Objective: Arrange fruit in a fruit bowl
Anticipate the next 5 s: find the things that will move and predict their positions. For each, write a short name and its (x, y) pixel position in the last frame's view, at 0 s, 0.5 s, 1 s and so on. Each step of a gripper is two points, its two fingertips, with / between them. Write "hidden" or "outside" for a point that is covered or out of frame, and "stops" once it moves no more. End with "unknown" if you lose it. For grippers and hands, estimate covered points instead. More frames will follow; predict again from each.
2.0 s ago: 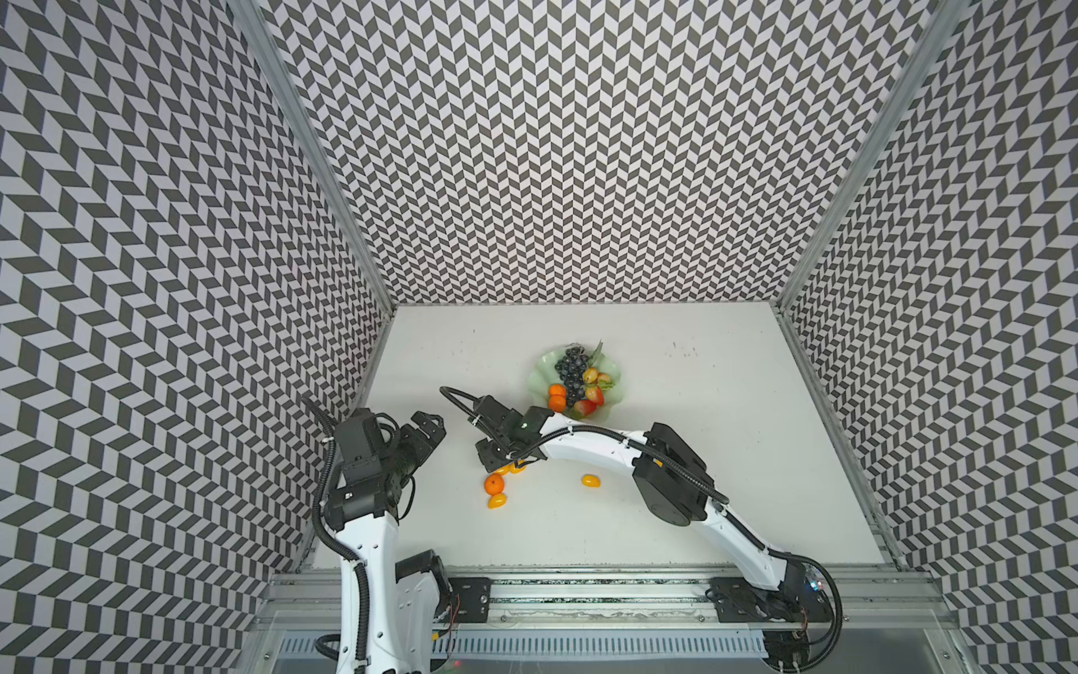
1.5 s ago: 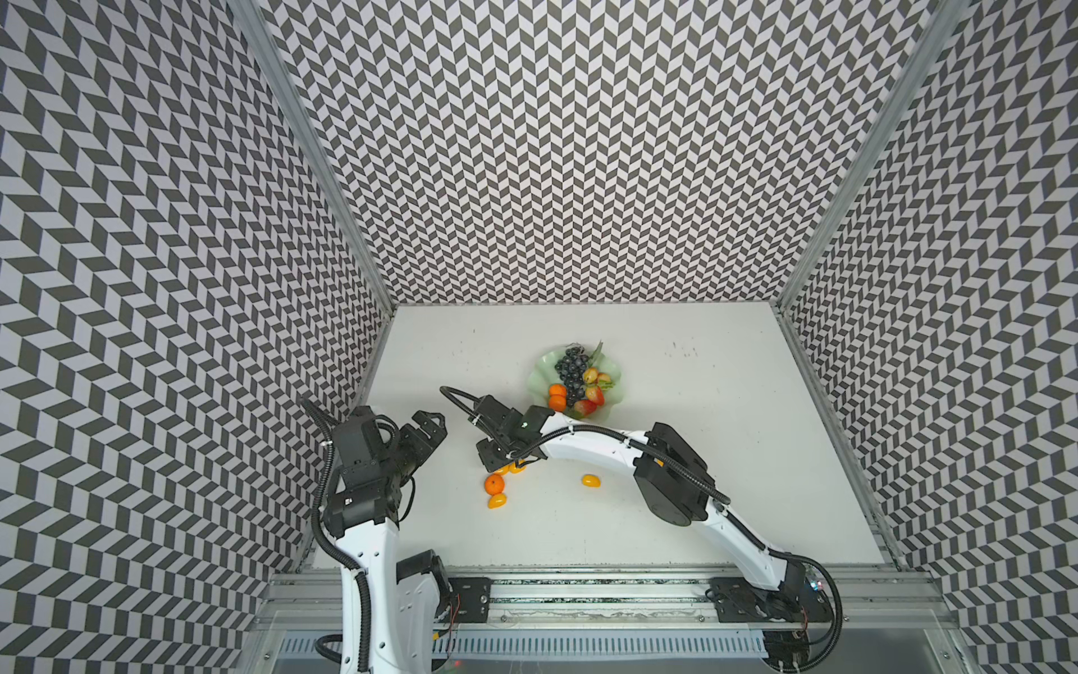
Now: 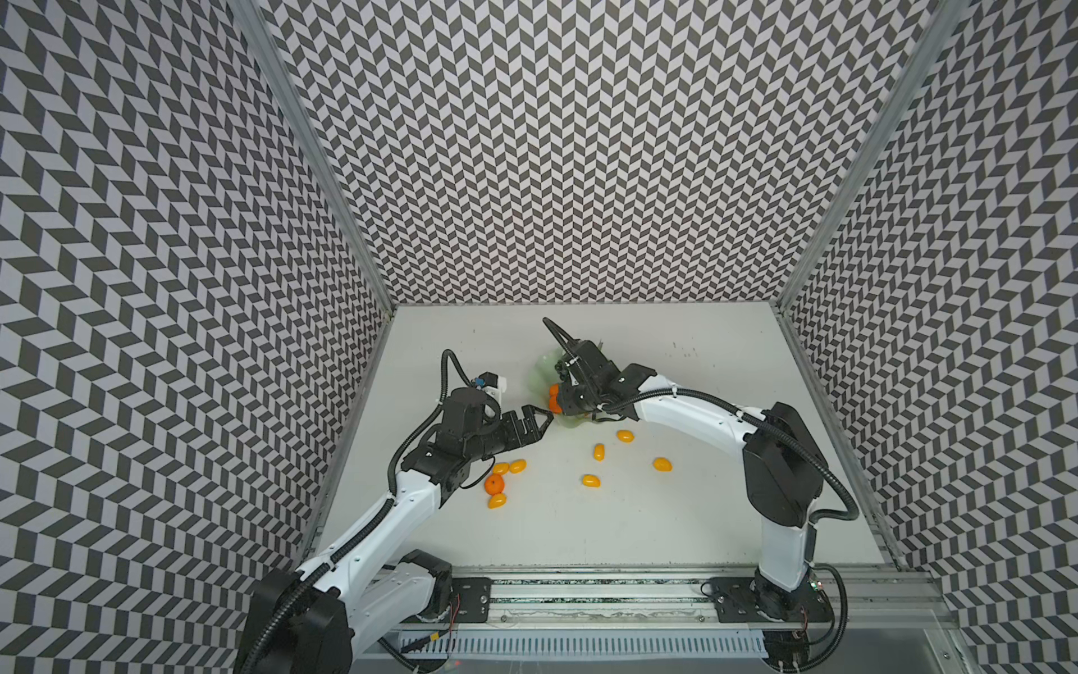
left gripper: (551, 416)/(544, 409) (552, 409)/(546, 404) (550, 411)/(544, 404) (536, 406)/(531, 401) (490, 425)/(484, 413) (461, 430)/(454, 416) (454, 428)/(448, 415) (448, 427)/(441, 415) (447, 426)/(440, 414) (449, 424)/(442, 412) (463, 411)/(458, 403)
right gripper: (563, 415)/(559, 396) (554, 413)/(551, 394) (552, 413)/(549, 393) (552, 412)/(547, 389) (517, 464)/(508, 440) (493, 495)/(483, 473) (492, 495)/(482, 473) (490, 494)/(480, 473) (490, 493)/(481, 473) (491, 490)/(483, 472) (502, 472)/(494, 455)

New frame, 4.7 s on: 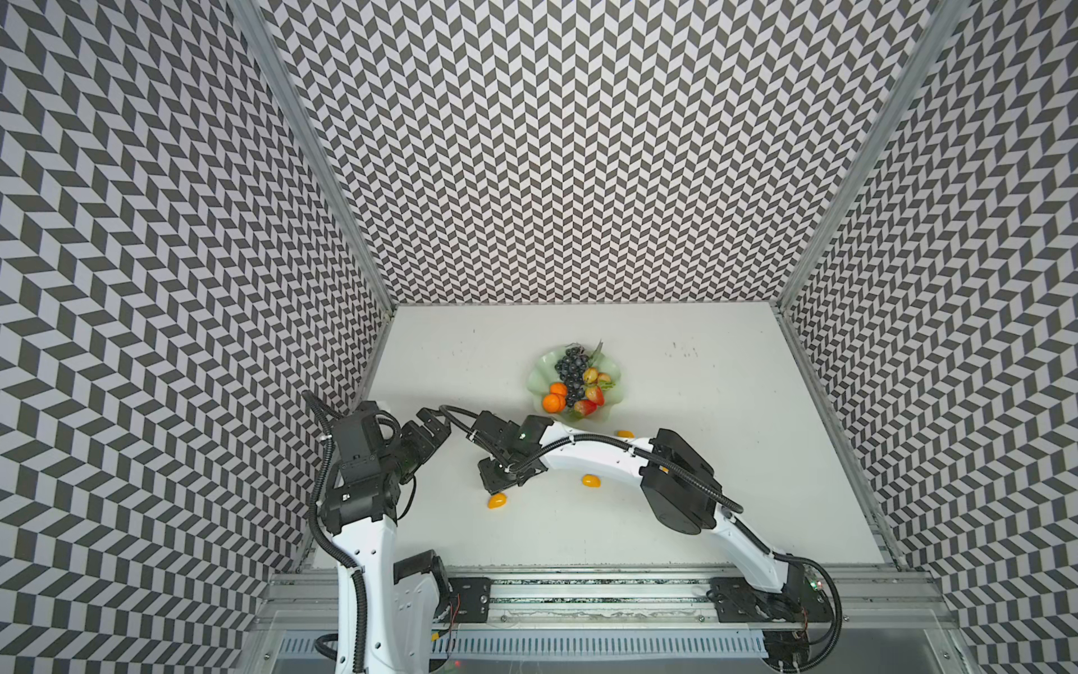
left gripper: (450, 423)/(443, 411) (472, 403)/(468, 398) (527, 401)/(524, 396) (539, 389)/(534, 384) (544, 386)/(539, 381) (544, 386)/(539, 381) (552, 395)/(547, 390) (567, 410)/(564, 405) (615, 447)/(613, 442) (633, 458)/(630, 453) (637, 459)/(635, 454)
right gripper: (492, 489)/(483, 470) (509, 462)/(500, 445) (554, 409)/(551, 393) (547, 386)/(546, 369) (542, 382)/(544, 366) (539, 386)/(541, 362) (573, 391)/(573, 366) (604, 401)/(603, 374) (627, 426)/(625, 401) (648, 442)/(645, 417) (652, 458)/(646, 433)

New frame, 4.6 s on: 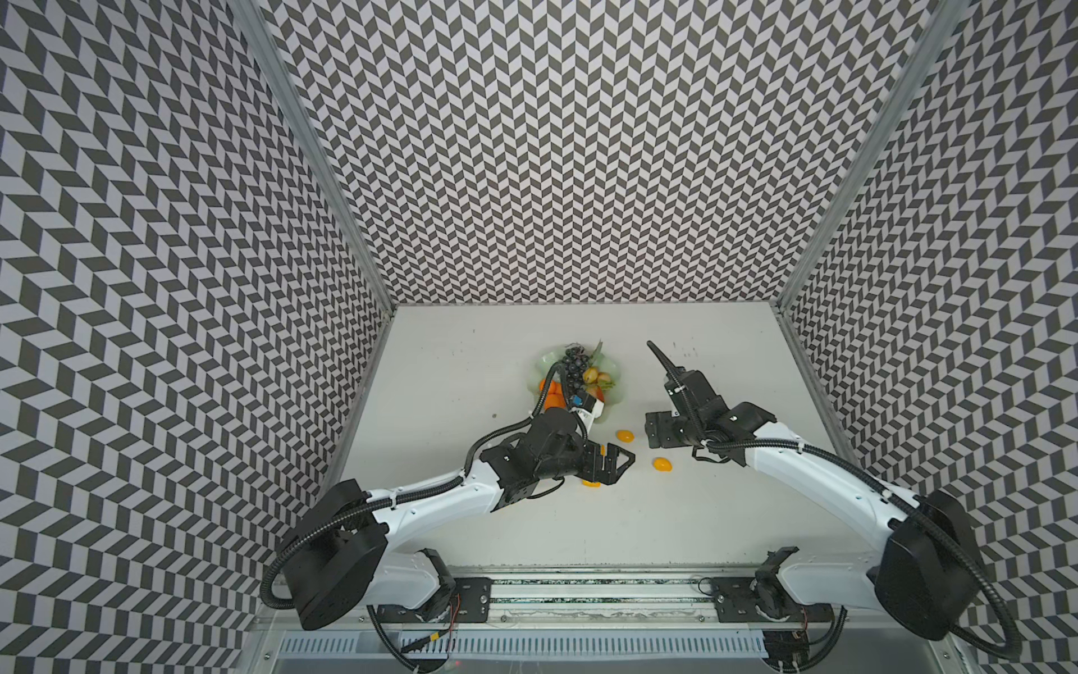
left gripper: (635, 458)/(632, 453) (638, 460)/(636, 455) (638, 460)/(637, 455) (638, 461)/(636, 456) (636, 463)/(634, 458) (631, 465)/(629, 460) (614, 451)/(611, 446) (590, 425)/(586, 420) (564, 418)/(561, 413) (554, 420)/(551, 415) (552, 420)/(549, 415)
right gripper: (652, 445)/(649, 420) (652, 462)/(646, 436) (652, 469)/(645, 444) (653, 472)/(648, 450) (654, 473)/(649, 453) (654, 472)/(649, 455) (643, 455)/(638, 440) (627, 428)/(622, 415) (583, 423)/(578, 409) (569, 421)/(564, 408) (568, 420)/(561, 403)

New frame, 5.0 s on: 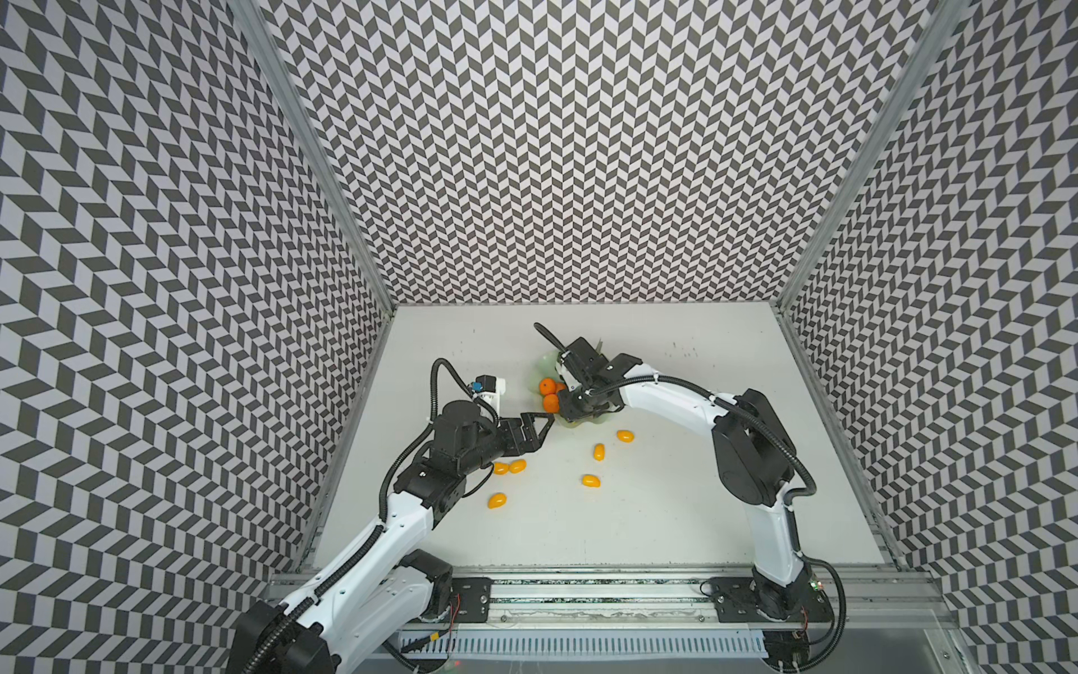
left gripper: (552, 420)/(549, 415) (590, 446)/(588, 441) (611, 453)/(610, 448) (614, 452)/(611, 447) (613, 452)/(611, 447) (613, 451)/(611, 446) (607, 441)/(605, 436) (584, 422)/(581, 417) (560, 409)/(557, 404) (553, 409)/(549, 404) (546, 407)/(543, 402)
right gripper: (568, 420)/(561, 403) (613, 439)/(606, 421) (626, 446)/(620, 427) (623, 447)/(618, 429) (622, 447)/(617, 431) (622, 447)/(617, 431) (625, 439)/(621, 425) (611, 425)/(606, 412) (589, 417)/(583, 403) (581, 418)/(573, 404) (580, 417)/(572, 402)

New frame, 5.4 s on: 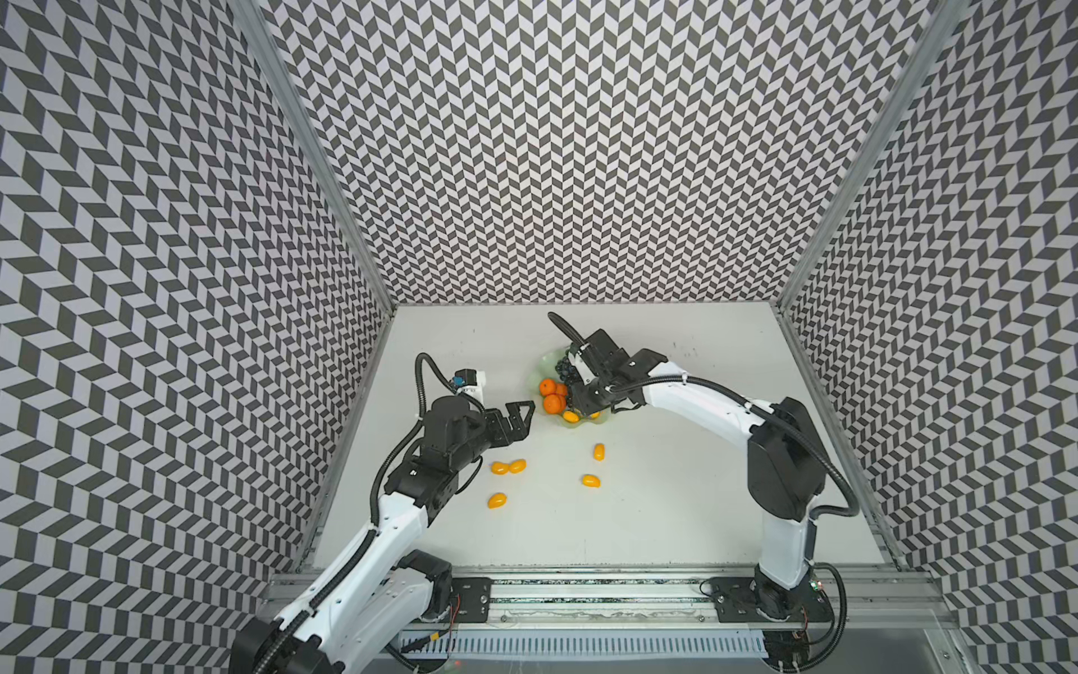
small yellow oval fruit: (598, 452) (598, 452) (598, 452) hidden hidden hidden hidden hidden hidden hidden (581, 409)
left gripper: (536, 406)/(531, 401) (559, 428)/(556, 423) (574, 442)/(570, 437) (556, 427)/(552, 422) (559, 430)/(556, 425) (561, 433)/(558, 428) (579, 443)/(576, 438) (593, 425)/(590, 420) (586, 389)/(583, 384) stops
right gripper: (583, 415)/(574, 398) (613, 445)/(606, 428) (606, 455)/(599, 438) (598, 462)/(591, 445) (598, 463)/(591, 448) (596, 463)/(590, 450) (598, 465)/(591, 452) (604, 447)/(598, 433) (601, 415)/(596, 401) (593, 413)/(588, 399) (591, 416)/(584, 401)

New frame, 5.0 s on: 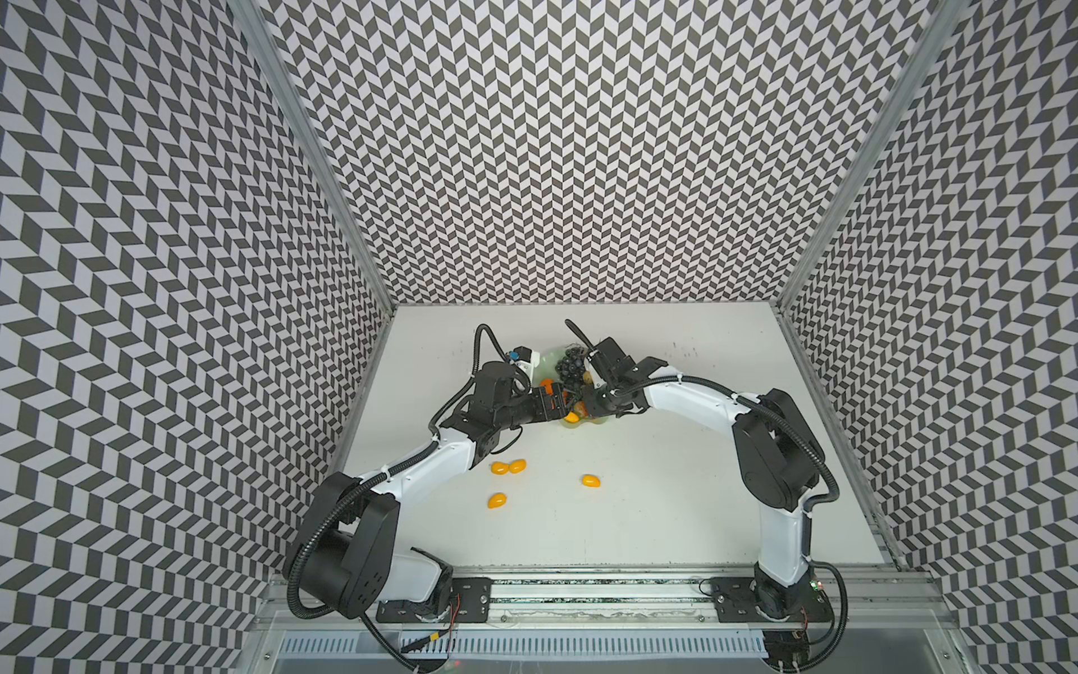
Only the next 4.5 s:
left gripper: (583, 389)/(579, 384) (579, 399)/(575, 394) (572, 423)/(569, 418) (568, 463)/(565, 458) (566, 470)/(563, 465) (567, 471)/(563, 466) (568, 472)/(564, 467) (564, 458)/(561, 453) (559, 441)/(556, 436) (556, 428)/(552, 423)
right gripper: (591, 416)/(584, 401) (595, 426)/(586, 409) (599, 452)/(589, 435) (596, 485)/(584, 469) (593, 492)/(581, 476) (592, 493)/(582, 477) (591, 494)/(583, 480) (595, 486)/(587, 473) (600, 477)/(592, 464) (605, 470)/(596, 457)

